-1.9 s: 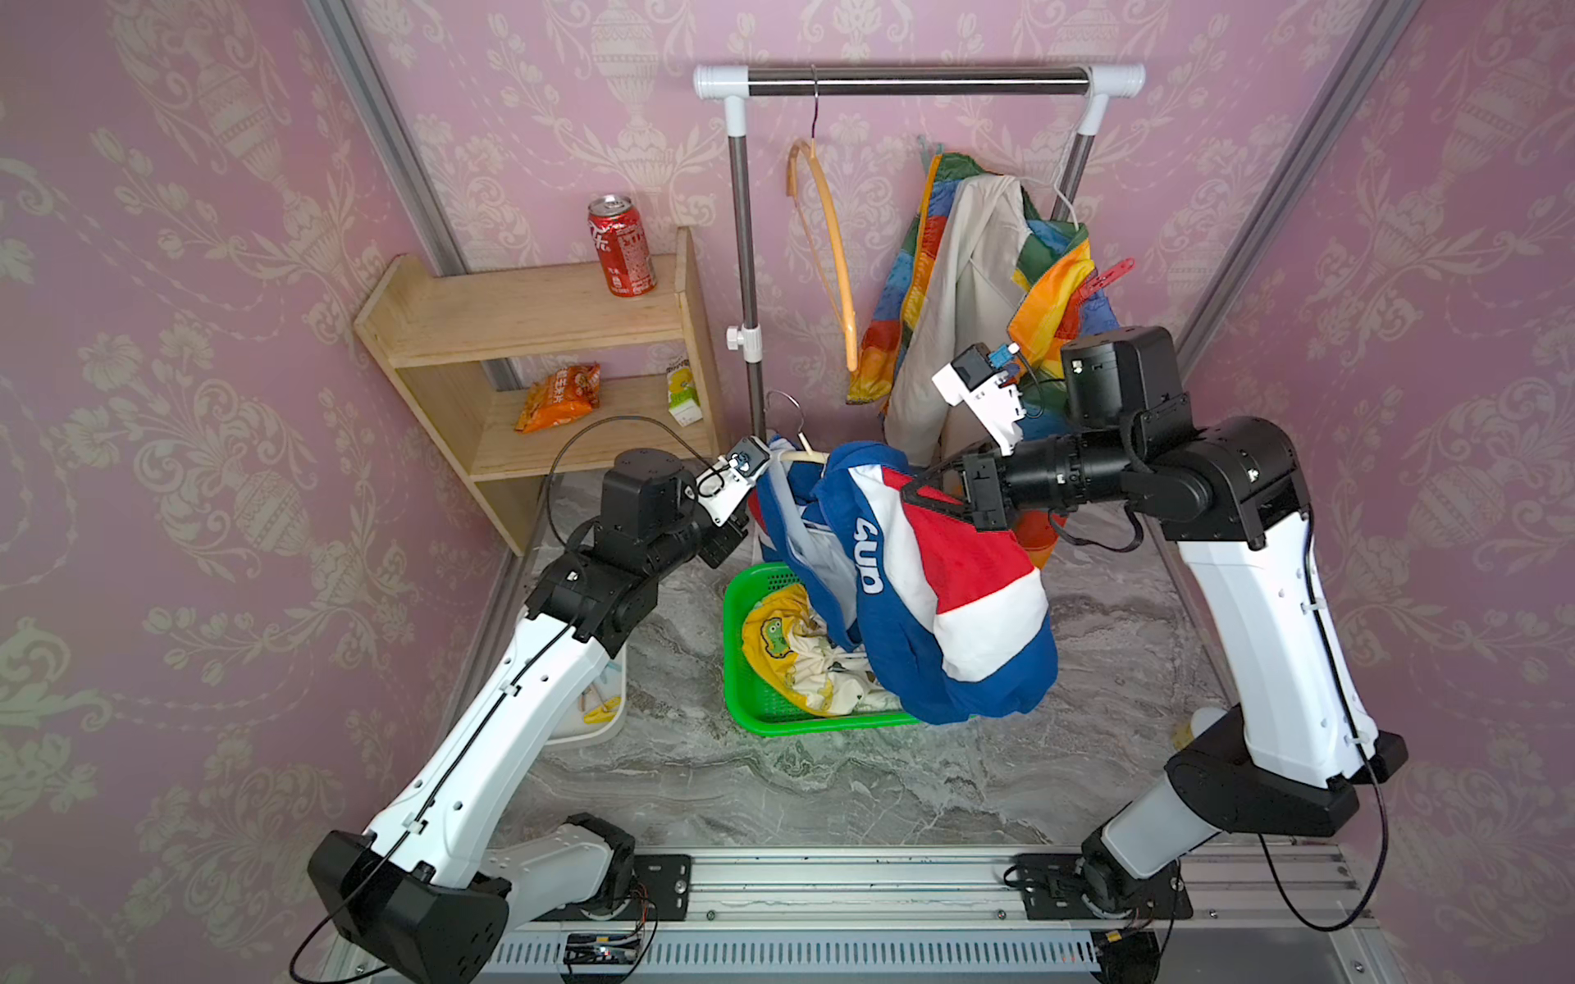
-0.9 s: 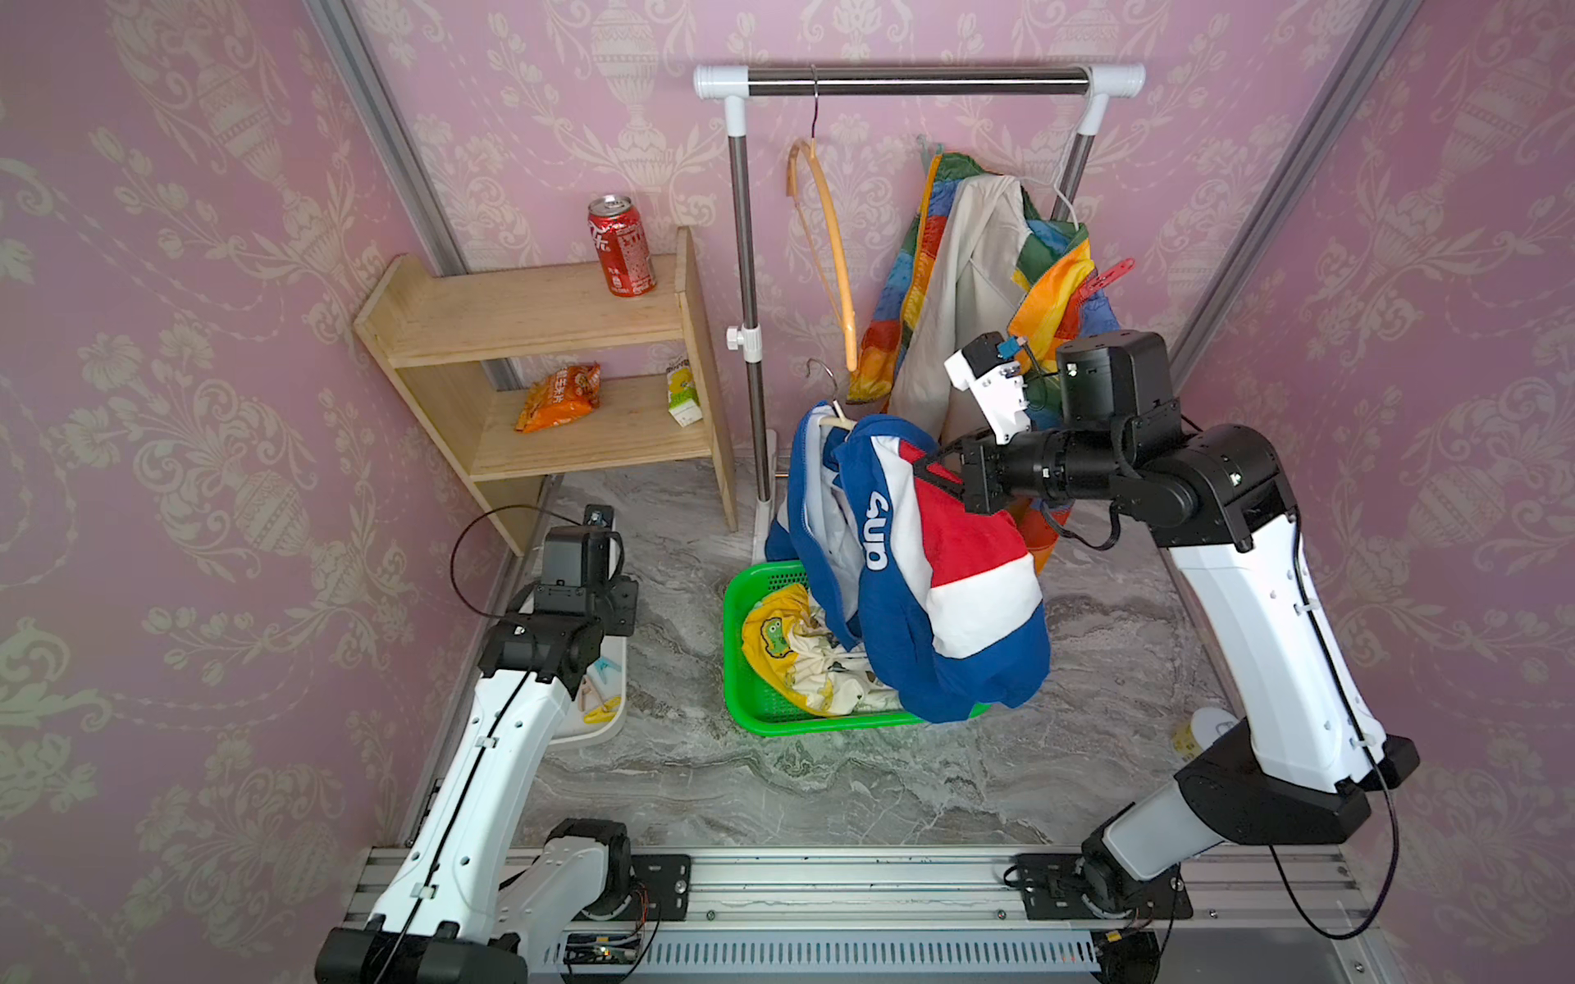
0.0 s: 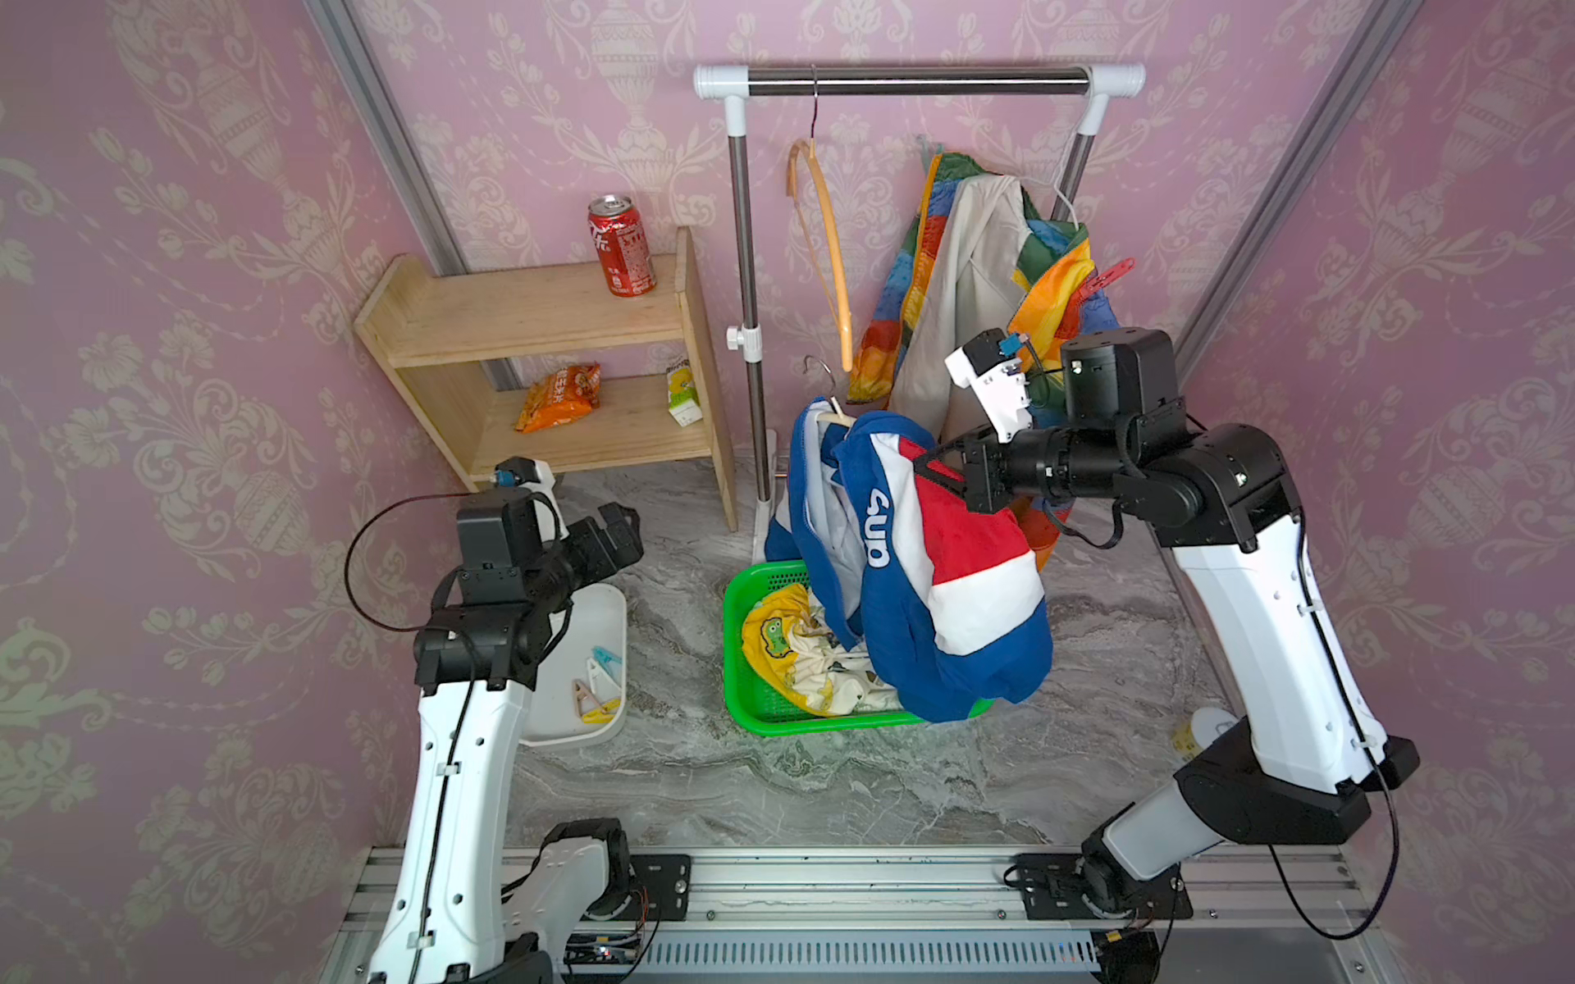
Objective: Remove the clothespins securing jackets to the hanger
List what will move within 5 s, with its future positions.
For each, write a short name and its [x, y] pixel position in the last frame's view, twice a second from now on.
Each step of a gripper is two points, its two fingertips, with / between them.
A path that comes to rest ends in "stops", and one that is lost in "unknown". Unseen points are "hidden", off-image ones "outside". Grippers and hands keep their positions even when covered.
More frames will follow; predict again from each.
blue, red and white jacket: [916, 561] [920, 558] [925, 556] [941, 545] [956, 569] [960, 525] [940, 578] [913, 595] [908, 600] [896, 601] [871, 584]
cream hanger: [856, 445] [851, 440] [859, 435] [896, 414] [912, 403] [893, 349] [856, 428] [822, 467] [822, 485] [807, 484] [778, 474]
robot's left gripper: [571, 545]/[636, 517] [769, 482]/[830, 487] [794, 463]/[796, 463] [732, 409]/[735, 410] [738, 402]/[741, 402] [808, 507]/[810, 507] [779, 612]/[782, 612] [728, 607]/[798, 604] [728, 459]/[807, 492] [717, 437]/[761, 455] [684, 449]/[689, 451]
robot's right gripper: [916, 463]/[921, 461] [917, 461]/[921, 458] [929, 461]/[934, 458] [1022, 446]/[1025, 442] [1075, 477]/[1075, 470] [1049, 374]/[1053, 369] [975, 473]/[977, 467] [914, 484]/[916, 480] [921, 495]/[921, 491] [915, 498]/[916, 494] [904, 490]/[908, 480]

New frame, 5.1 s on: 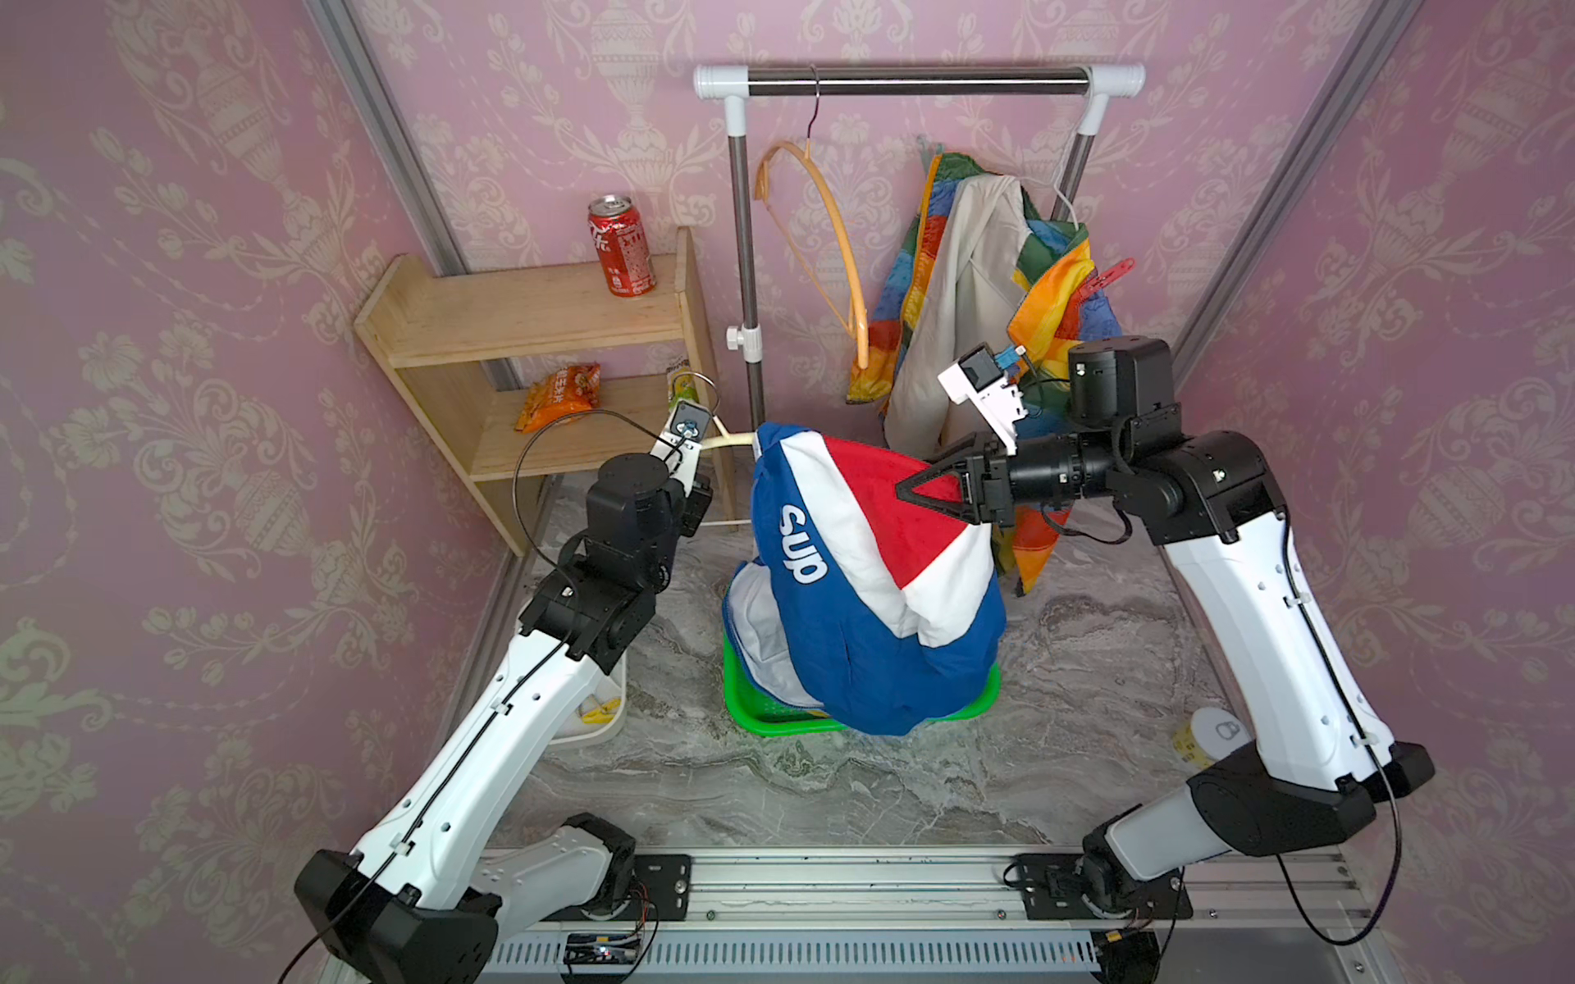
blue, red and white jacket: [866, 581] [852, 581] [844, 576] [859, 577] [873, 578] [883, 581] [869, 601] [862, 611] stops
cream hanger: [773, 472] [755, 478] [728, 475] [697, 503] [666, 531] [652, 541] [584, 512] [561, 493] [570, 479] [612, 476] [668, 530]
robot's left gripper: [666, 448]/[672, 449] [650, 468]/[655, 471] [620, 469]/[625, 471] [614, 487]/[618, 489] [543, 556]/[548, 557] [509, 585]/[515, 586] [425, 598]/[431, 598] [407, 596]/[414, 595] [395, 576]/[401, 574] [474, 532]/[480, 533] [543, 554]/[549, 555]
robot's right gripper: [898, 491]/[904, 481] [880, 499]/[882, 495] [905, 538]/[911, 533] [942, 475]/[943, 474] [982, 463]/[983, 463] [968, 454]/[969, 453] [866, 598]/[867, 598] [824, 633]/[825, 632] [797, 653]/[814, 643] [810, 591]/[862, 557] [788, 519]/[834, 455]

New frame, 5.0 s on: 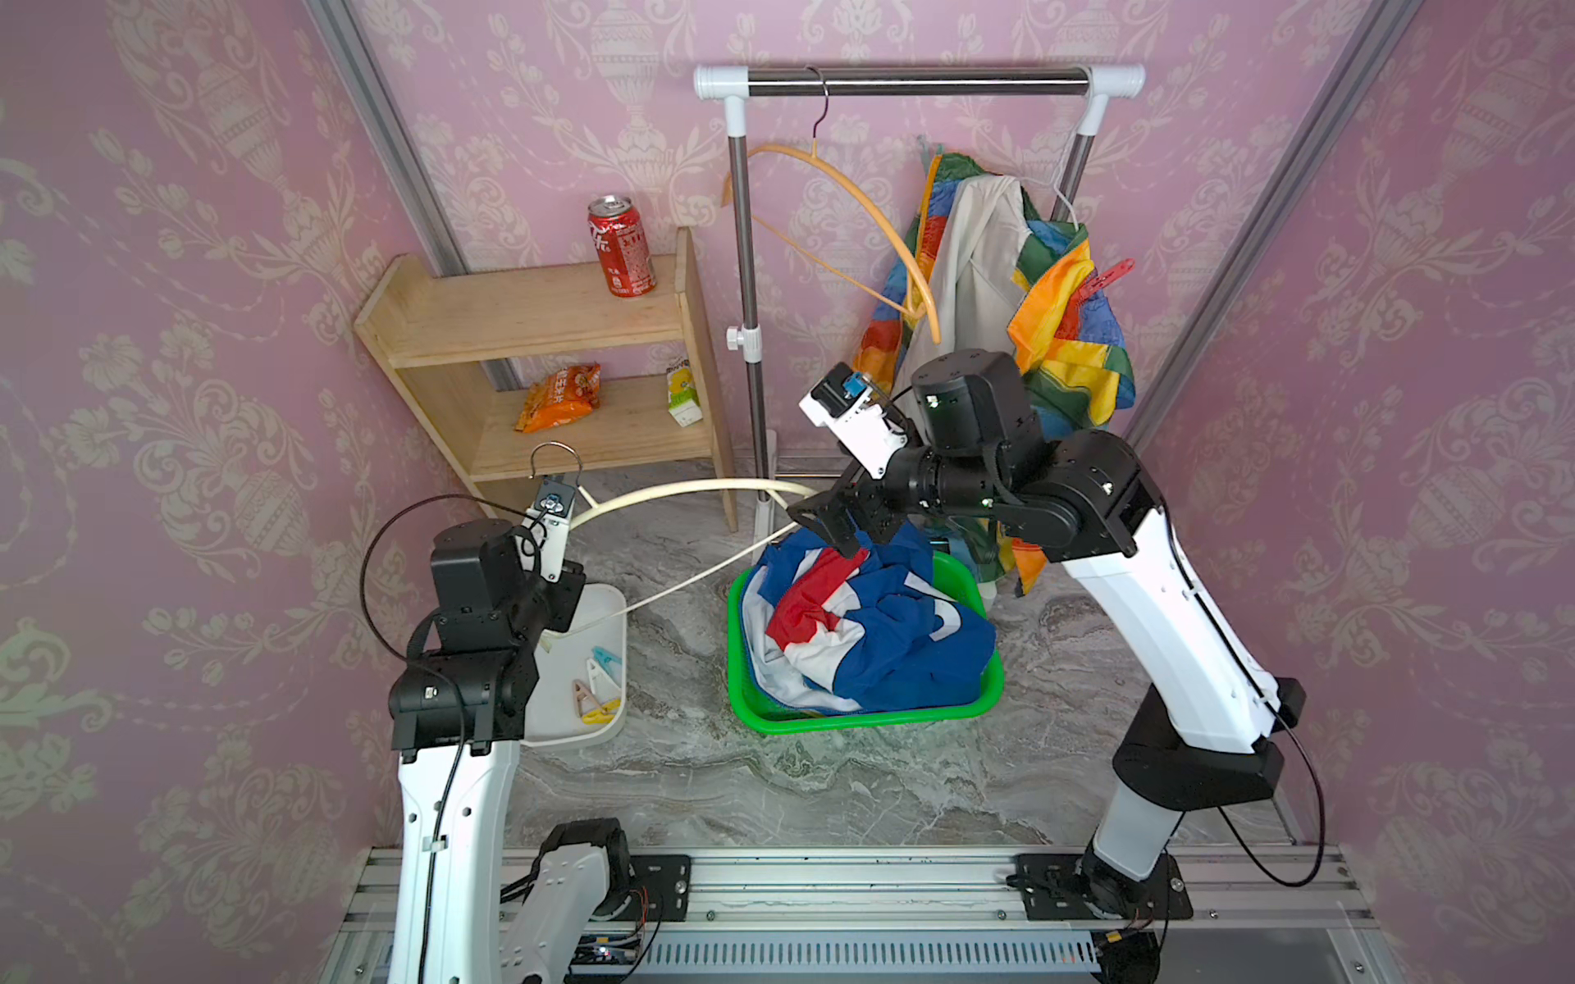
cream hanger: [667, 529] [679, 552] [684, 528] [843, 420] [1123, 213] [974, 237] [914, 205] [867, 188] [848, 199] [831, 210] [827, 224]
orange hanger: [832, 226] [825, 229] [834, 229] [830, 229] [832, 231] [834, 231] [833, 231] [828, 232] [817, 234] [805, 237] [770, 244]
robot's left gripper: [542, 551]/[547, 553] [564, 558]/[569, 560] [547, 538]/[584, 553] [511, 488]/[602, 508] [515, 482]/[606, 492] [503, 493]/[598, 499] [504, 517]/[599, 521] [488, 537]/[586, 536] [485, 540]/[584, 538] [494, 545]/[589, 541] [498, 549]/[592, 544]
robot's right gripper: [792, 510]/[841, 448] [769, 549]/[797, 498] [776, 541]/[780, 534] [936, 482]/[943, 476] [1180, 390]/[1190, 385] [1036, 345]/[1045, 343] [937, 271]/[945, 269] [920, 263]/[927, 261] [887, 285]/[893, 283] [862, 294]/[868, 292] [804, 318]/[814, 313]

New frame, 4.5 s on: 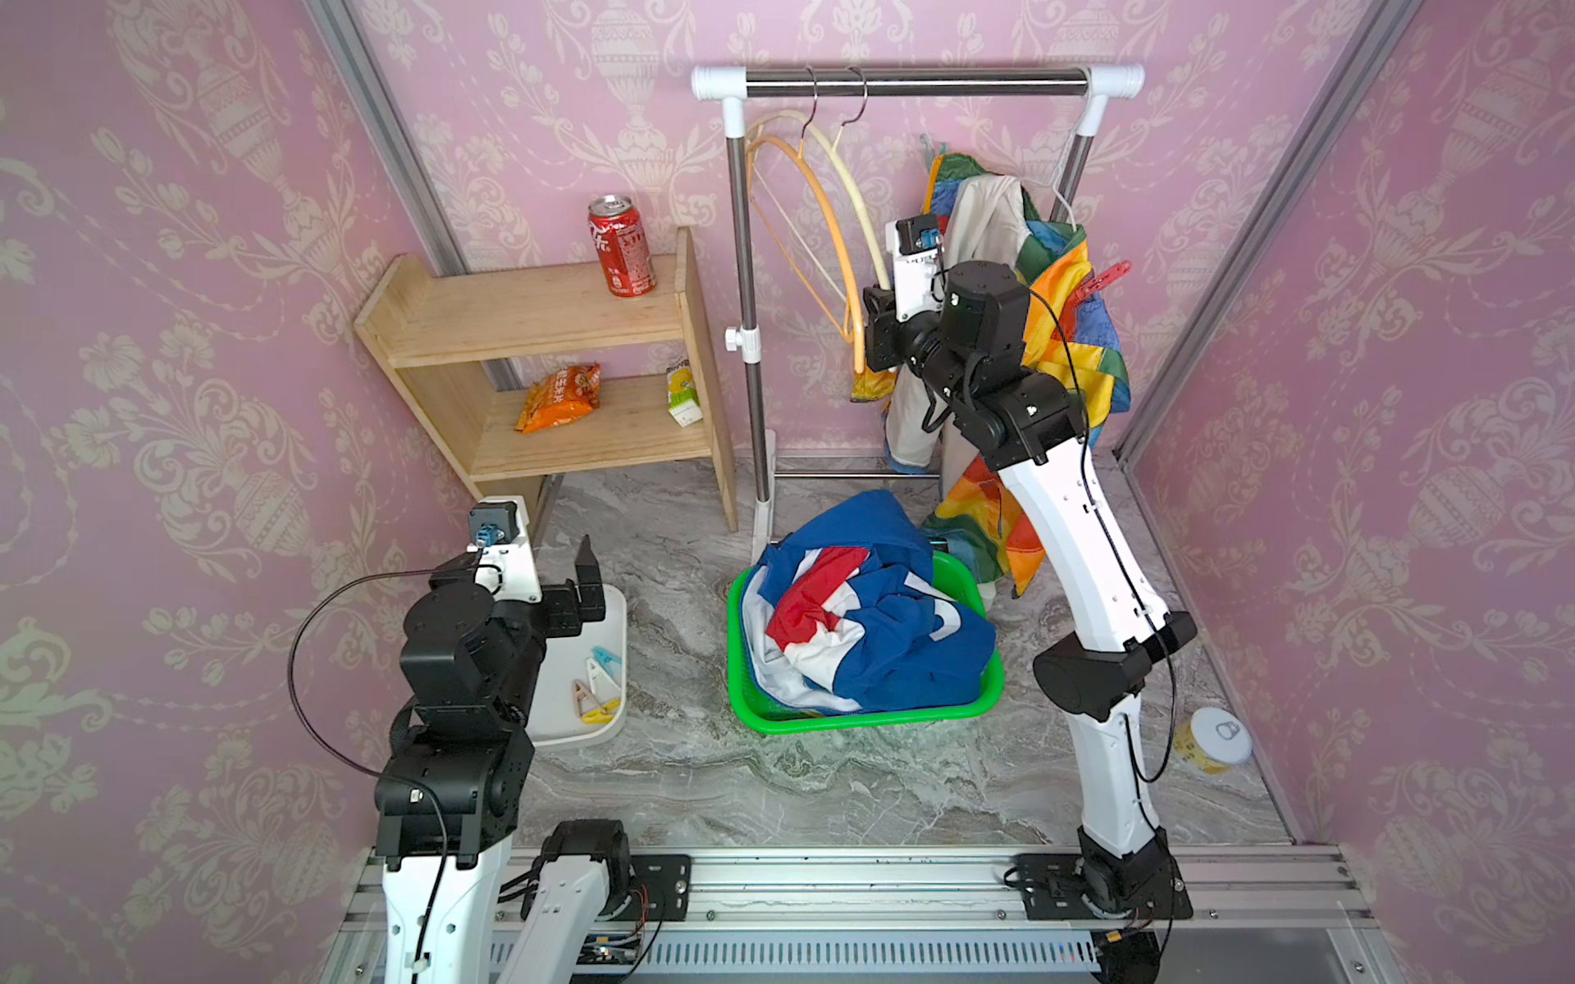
cream hanger: [832, 209] [828, 223] [823, 238] [818, 251] [802, 255] [782, 254] stops
orange hanger: [807, 236] [772, 244] [737, 251] [705, 258] [718, 258] [726, 260] [731, 258] [722, 261] [735, 261] stops
rainbow striped jacket: [994, 359] [987, 364] [979, 369] [972, 374] [974, 374] [975, 374] [963, 369] [962, 369] [1003, 353] [1030, 409] [1004, 503]
white hanger: [1029, 236] [1020, 238] [1012, 240] [1004, 241] [1004, 243] [1004, 244] [997, 227] [994, 217] [1038, 177] [1044, 225] [1010, 319]
red clothespin: [1102, 280] [1093, 284] [1084, 287] [1075, 290] [1073, 292] [1071, 293] [1048, 293] [1037, 288] [1098, 272] [1142, 325] [1158, 412]
teal clothespin: [930, 150] [929, 152] [927, 153] [925, 155] [927, 155] [928, 155] [944, 134] [931, 137] [967, 88] [945, 155] [862, 257]
metal clothes rack: [906, 295] [896, 302] [886, 309] stops
robot's left gripper: [493, 544]/[589, 541] [498, 549]/[592, 544] [502, 555]/[594, 550] [517, 537]/[605, 533] [526, 529]/[612, 527] [519, 546]/[608, 543] [517, 548]/[606, 545] [511, 549]/[601, 544] [513, 548]/[602, 543] [513, 531]/[603, 527] [536, 469]/[624, 472]
robot's right gripper: [863, 294]/[870, 292] [807, 316]/[814, 312] [802, 367]/[856, 337] [937, 383]/[1023, 343] [1042, 299]/[1144, 293] [1040, 313]/[1125, 317] [1015, 302]/[1031, 301] [1001, 298]/[1016, 297] [1072, 253]/[1088, 251] [1084, 354]/[1100, 349] [1114, 419]/[1127, 410]

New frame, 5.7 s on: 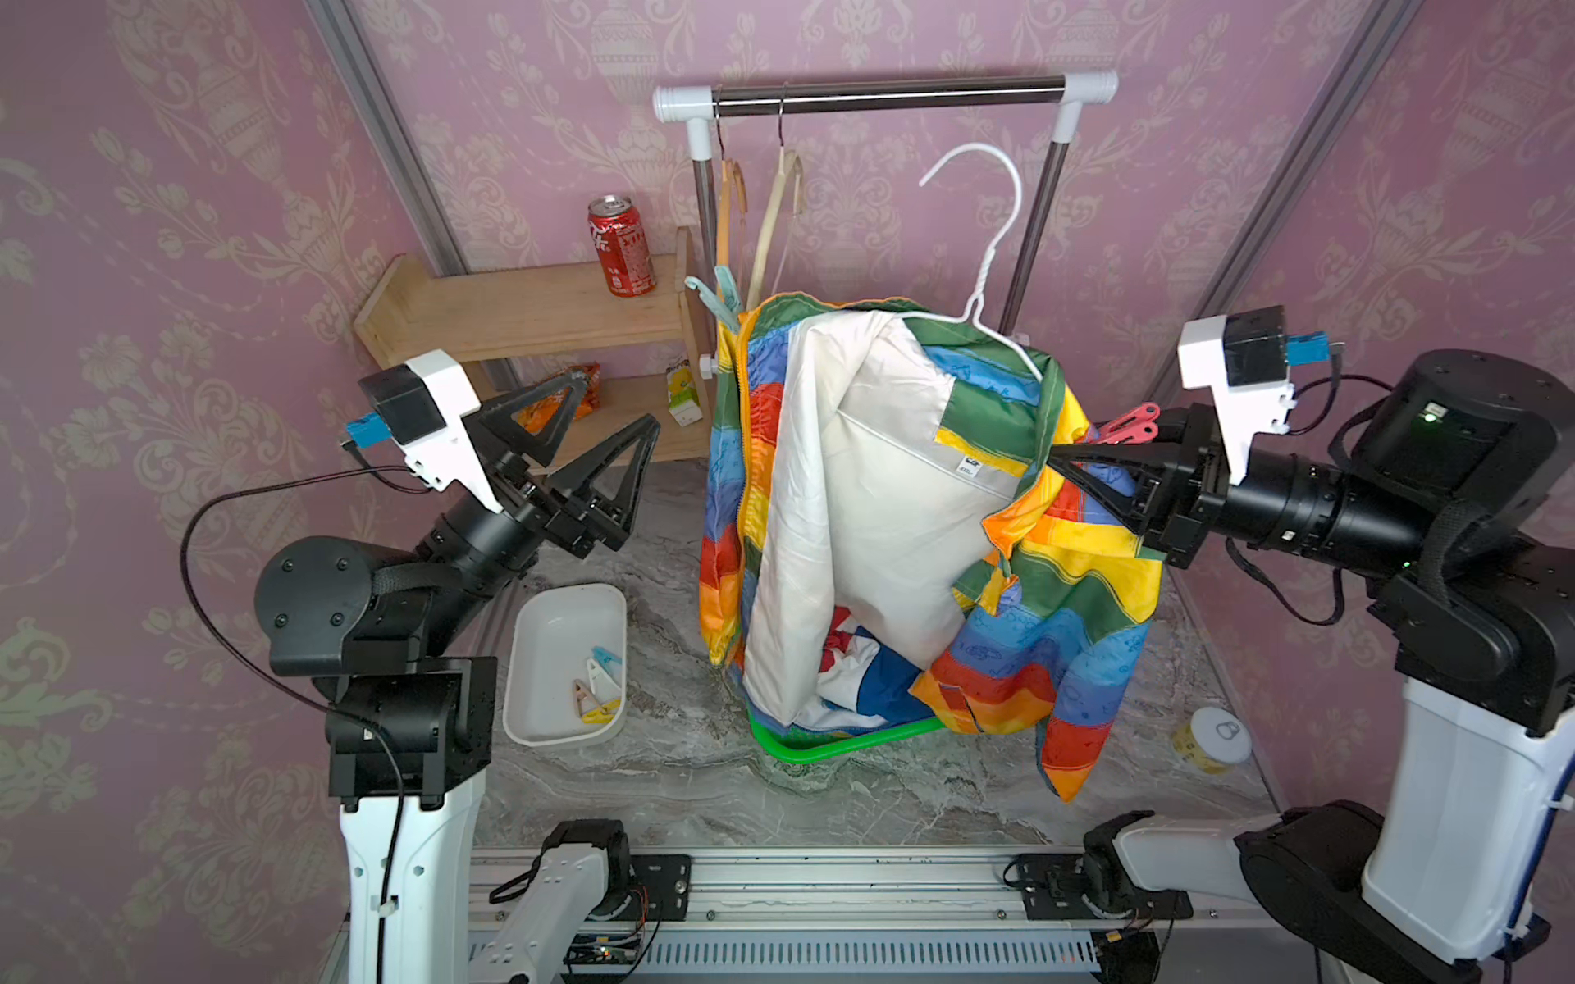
rainbow striped jacket: [920, 524] [920, 523] [931, 533] [931, 535] [927, 533] [914, 527] [908, 520] [920, 517] [926, 515] [908, 533] [873, 568]
white hanger: [940, 339] [933, 338] [939, 350] [938, 349] [932, 343] [919, 337] [917, 325] [930, 320] [936, 319] [899, 348] [827, 404]
red clothespin: [1127, 428] [1118, 412] [1128, 424] [1132, 426] [1131, 421] [1115, 407] [1110, 394] [1123, 394] [1124, 395] [1060, 419] [952, 458]
teal clothespin: [716, 298] [722, 306] [720, 316] [711, 316] [703, 310] [695, 307] [686, 322] [708, 305] [727, 297] [738, 315] [727, 354]
robot's left gripper: [586, 374]/[653, 418] [632, 346]/[681, 388] [659, 274]/[677, 307] [684, 285]/[689, 337] [706, 253]/[701, 304] [732, 280]/[725, 308] [721, 283]/[716, 310] [699, 270]/[695, 312] [702, 267]/[699, 309] [551, 246]/[589, 252] [696, 373]/[739, 364]
robot's right gripper: [1050, 450]/[1056, 436] [1051, 438]/[1052, 428] [1049, 462]/[1046, 452] [1060, 459]/[1055, 450] [1054, 464]/[1047, 455] [1036, 444]/[1031, 437] [1036, 432]/[1031, 425] [1050, 433]/[1045, 425] [1051, 432]/[1046, 425] [1043, 437]/[1047, 429] [901, 489]/[911, 475]

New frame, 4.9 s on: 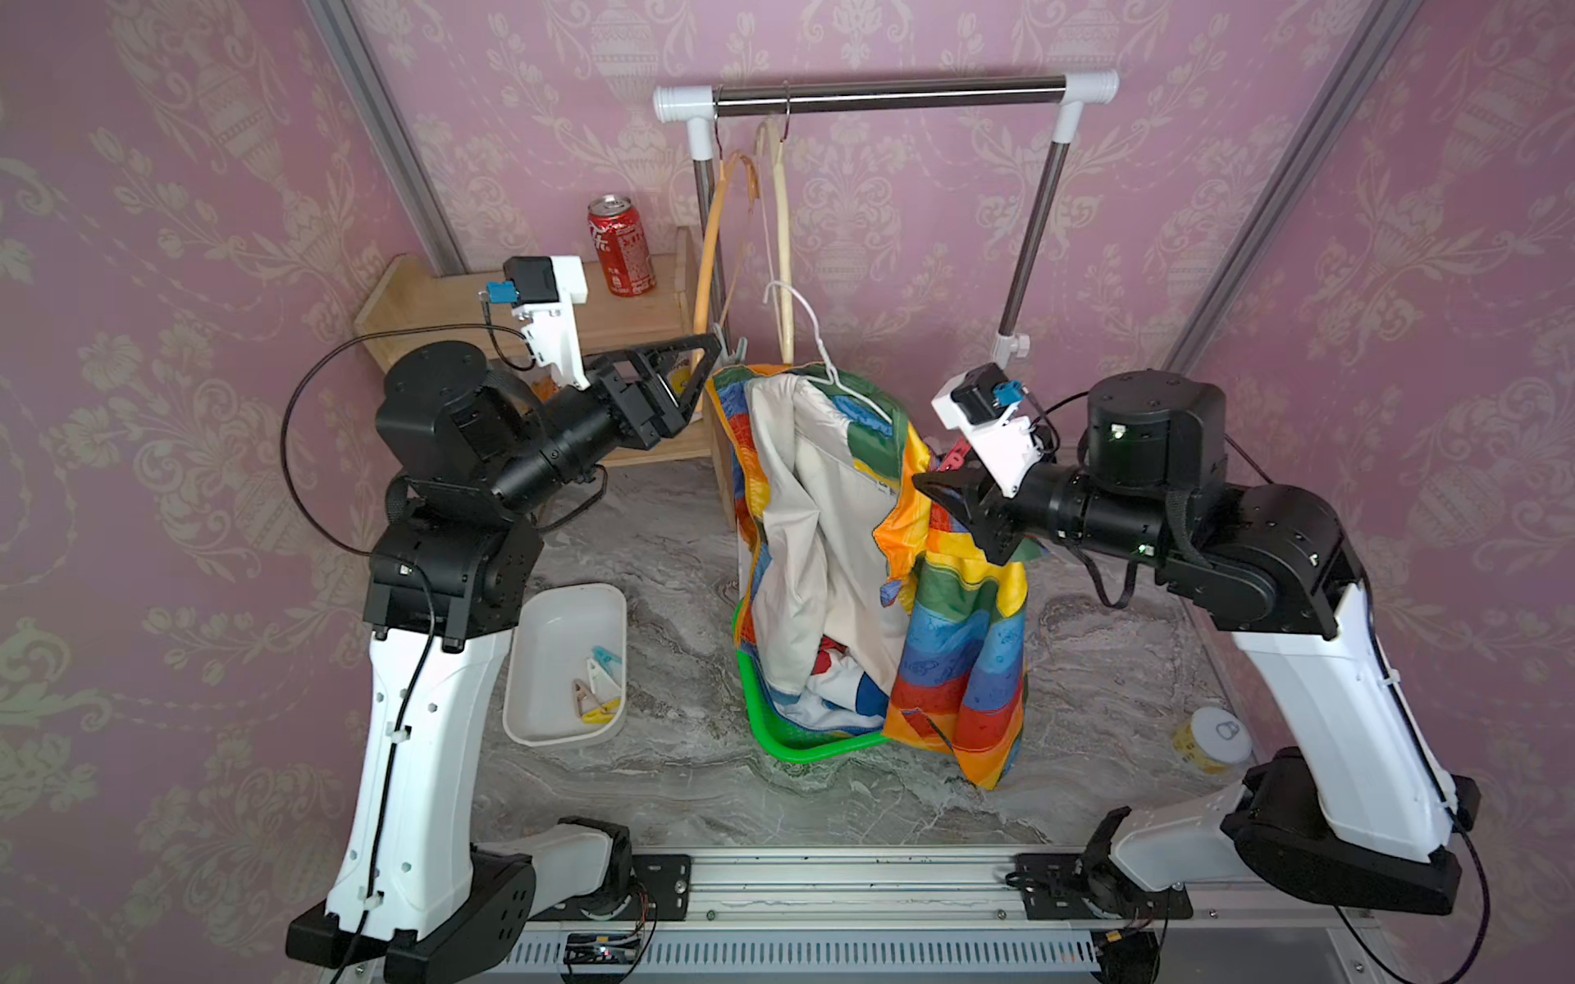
rainbow striped jacket: [874, 566] [869, 578] [869, 625] [886, 622] [901, 627] [911, 622] [909, 617] [894, 617] [881, 624] [869, 632] [864, 637]
white hanger: [829, 401] [817, 418] [795, 497] [833, 493] [854, 504] [874, 491] [875, 480] [859, 486] [855, 493] [852, 501] [851, 507]
red clothespin: [952, 458] hidden hidden hidden [1002, 546] [1009, 529] [1016, 512] hidden hidden hidden hidden
teal clothespin: [728, 354] [724, 352] hidden [715, 473] hidden hidden hidden hidden hidden hidden hidden
robot's left gripper: [673, 349]/[715, 342] [736, 426]/[787, 415] [664, 436]/[730, 421] [659, 503]/[736, 522] [741, 468]/[795, 511] [803, 499]/[804, 501] [789, 511]/[792, 515] [763, 523]/[766, 526] [755, 532]/[758, 536] [742, 526]/[744, 530] [740, 520]/[743, 524]
robot's right gripper: [916, 479]/[926, 466] [897, 480]/[908, 467] [888, 524]/[898, 510] [944, 522]/[956, 507] [955, 568]/[964, 552] [980, 558]/[990, 543] [958, 501]/[1013, 438] [897, 481]/[937, 422] [888, 486]/[919, 443] [863, 522]/[880, 495] [865, 560]/[888, 526]

